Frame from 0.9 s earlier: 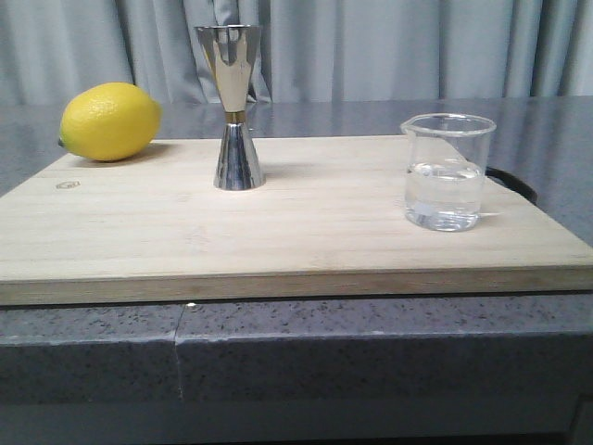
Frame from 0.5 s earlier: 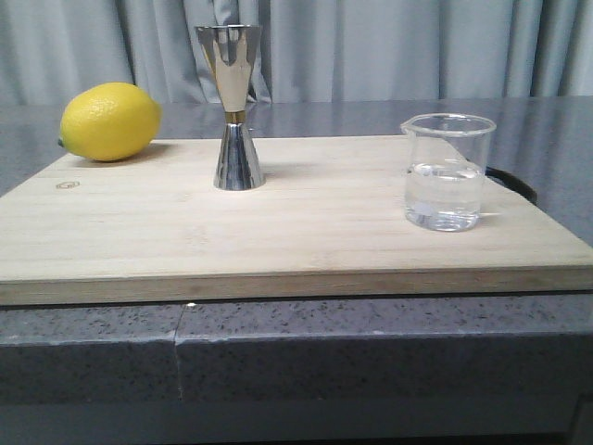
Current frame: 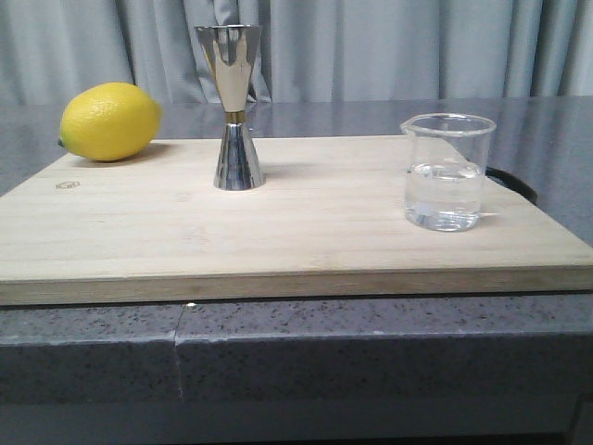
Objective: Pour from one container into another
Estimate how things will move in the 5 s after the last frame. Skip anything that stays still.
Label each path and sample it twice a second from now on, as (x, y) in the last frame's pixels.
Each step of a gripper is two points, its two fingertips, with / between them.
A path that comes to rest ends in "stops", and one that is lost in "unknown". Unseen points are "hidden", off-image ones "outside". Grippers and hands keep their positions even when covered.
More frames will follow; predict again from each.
robot's left gripper: outside outside outside outside outside outside outside outside (134, 29)/(142, 9) (222, 74)/(236, 71) (251, 87)/(264, 86)

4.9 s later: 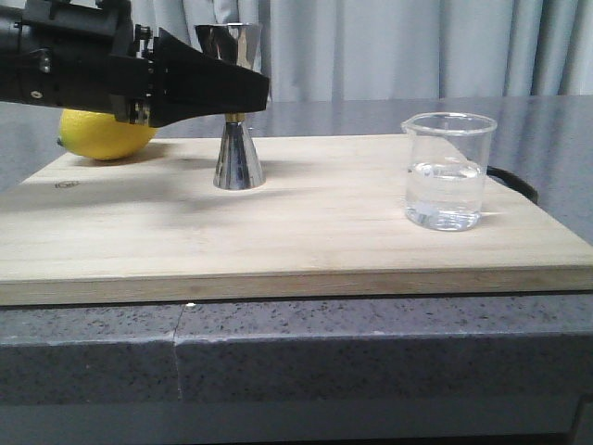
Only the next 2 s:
robot's right gripper: outside outside outside (568, 23)/outside (492, 117)/(571, 102)

